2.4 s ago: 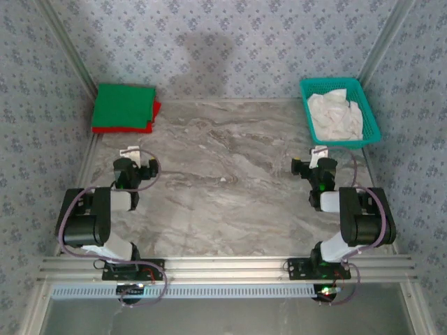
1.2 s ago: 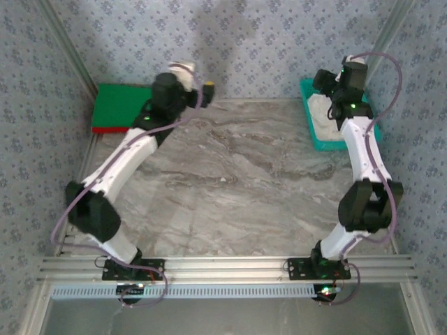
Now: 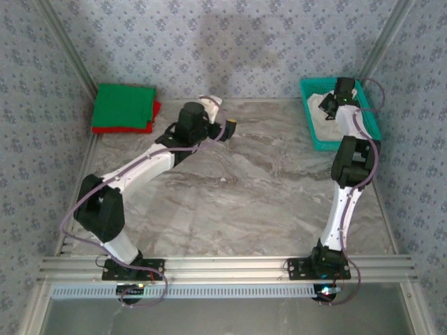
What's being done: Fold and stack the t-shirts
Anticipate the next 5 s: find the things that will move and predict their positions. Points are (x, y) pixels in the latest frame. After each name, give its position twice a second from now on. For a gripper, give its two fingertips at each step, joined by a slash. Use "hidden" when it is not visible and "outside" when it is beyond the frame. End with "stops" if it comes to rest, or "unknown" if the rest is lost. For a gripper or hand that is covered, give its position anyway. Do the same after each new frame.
white t-shirt: (335, 117) (335, 117) (335, 117) (335, 117) (335, 117) (335, 111) (326, 91) (287, 82) (238, 145) (236, 174) (236, 174)
robot's left gripper: (211, 113)/(232, 121) (196, 110)/(218, 117) (192, 106)/(215, 113) (204, 117)/(225, 125) (203, 120)/(224, 128) (192, 118)/(214, 124) (187, 110)/(210, 116) (175, 108)/(200, 115) (156, 136)/(182, 141) (169, 171)/(190, 174) (179, 172)/(197, 175)
robot's right gripper: (330, 107)/(331, 107) (340, 52)/(340, 53) (338, 77)/(351, 85) (327, 99)/(339, 110) (321, 109)/(322, 111) (336, 77)/(336, 78) (328, 20)/(329, 21) outside (249, 65)/(264, 65) (269, 121)/(284, 124) (248, 154)/(259, 158)

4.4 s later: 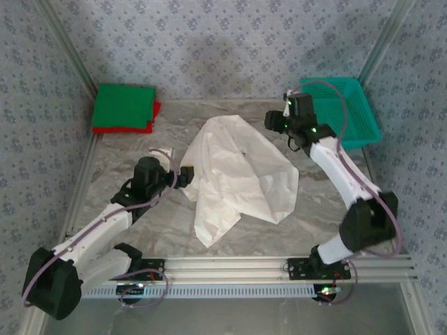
robot's left gripper: (168, 162)/(190, 166) (178, 175)/(196, 178) (176, 166)/(195, 168) (172, 165)/(190, 167) (171, 172)/(190, 174) (194, 212)/(211, 216) (210, 230)/(223, 233) (206, 234)/(206, 234) (198, 235)/(211, 239) (201, 235)/(210, 239) (222, 227)/(231, 232)
robot's right gripper: (269, 118)/(284, 120) (253, 155)/(266, 159) (240, 157)/(244, 159) (263, 138)/(264, 138) (294, 145)/(301, 148) (292, 151)/(303, 154) (286, 170)/(296, 174) (286, 169)/(297, 173) (274, 185)/(285, 187) stops

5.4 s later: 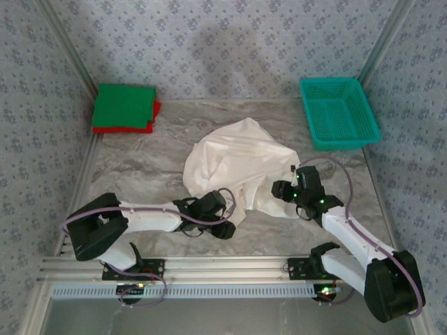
white t-shirt: (240, 174) (240, 171) (239, 169) (226, 168) (218, 169) (212, 171) (207, 172) (207, 172) (206, 172) (205, 171) (205, 168)
robot's left gripper: (225, 227)/(233, 231) (209, 205)/(209, 205) (182, 193)/(182, 193) (148, 162)/(148, 162) (96, 105)/(96, 105) (111, 66)/(111, 66) (136, 101)/(158, 99) (169, 168)/(187, 167) (178, 171)/(187, 170) (167, 158)/(167, 158) (149, 160)/(149, 160)
robot's right gripper: (275, 187)/(286, 189) (261, 190)/(275, 187) (248, 207)/(255, 204) (269, 165)/(270, 164) (291, 134)/(292, 133) (262, 114)/(262, 113) (250, 107)/(265, 104) (274, 158)/(289, 163) (266, 153)/(277, 160) (271, 149)/(281, 156) (270, 150)/(278, 157)

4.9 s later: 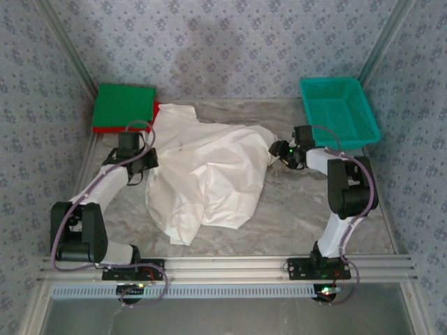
white t-shirt: (205, 171) (207, 160) (210, 149) (213, 145) (218, 143) (219, 143) (218, 135) (219, 137) (221, 147) stops
robot's left gripper: (153, 158)/(153, 158) (147, 164)/(147, 164) (142, 148)/(142, 148) (140, 124)/(151, 120) (155, 186)/(172, 181) (169, 184)/(176, 182) (161, 154)/(161, 154) (158, 143)/(158, 143) (154, 169)/(163, 166) (161, 193)/(177, 188) (173, 168)/(173, 168)
robot's right gripper: (271, 151)/(281, 159) (262, 145)/(263, 147) (278, 99)/(278, 99) (277, 72)/(287, 76) (265, 162)/(279, 165) (247, 184)/(259, 184) (261, 150)/(261, 150) (265, 145)/(268, 145) (269, 166)/(275, 166) (265, 187)/(276, 189) (267, 175)/(267, 175)

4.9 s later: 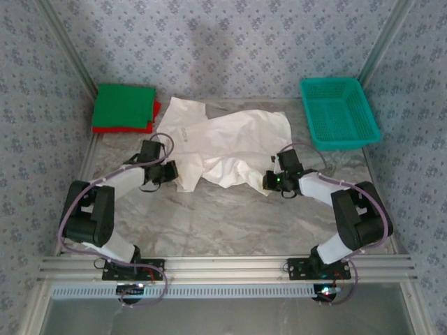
white t-shirt: (221, 145) (221, 144) (221, 145) (221, 145) (221, 145) (221, 145) (219, 145) (217, 144) (214, 144) (213, 137) (214, 122)
robot's left gripper: (175, 174)/(175, 173) (157, 145)/(157, 145) (146, 166)/(158, 159) (152, 192)/(164, 184) (163, 184)/(163, 184) (152, 165)/(152, 165) (149, 165)/(149, 165) (149, 169)/(149, 169) (146, 138)/(146, 138) (137, 94)/(137, 94) (132, 76)/(132, 76)
robot's right gripper: (265, 182)/(265, 183) (276, 149)/(277, 149) (262, 184)/(267, 185) (255, 187)/(265, 187) (258, 185)/(268, 185) (267, 185)/(267, 185) (266, 186)/(276, 188) (270, 190)/(271, 190) (282, 146)/(282, 146) (298, 107)/(298, 107) (306, 84)/(307, 84)

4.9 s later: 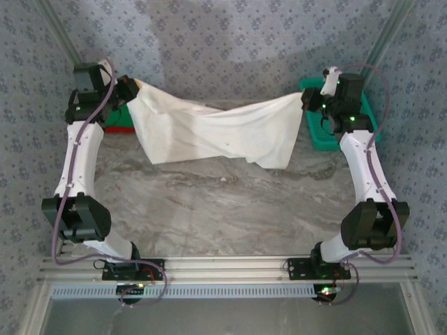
white t-shirt: (214, 129) (213, 93) (208, 80) (213, 136) (215, 156) (216, 164) (216, 170) (217, 173) (217, 176) (217, 180) (217, 183)
robot's left gripper: (135, 85)/(135, 85) (122, 7)/(122, 7) (127, 15)/(127, 15) (163, 156)/(163, 156) (161, 194)/(161, 194) (161, 204)/(161, 204) (159, 204)/(165, 200) (163, 169)/(166, 167) (169, 174)/(170, 173) (163, 191)/(165, 190) (160, 117)/(171, 113)
robot's right gripper: (305, 93)/(305, 93) (309, 34)/(309, 34) (312, 26)/(312, 26) (303, 123)/(303, 123) (301, 157)/(301, 157) (307, 166)/(307, 166) (312, 172)/(317, 176) (274, 151)/(274, 151) (267, 160)/(268, 160) (280, 198)/(280, 198) (274, 128)/(284, 132)

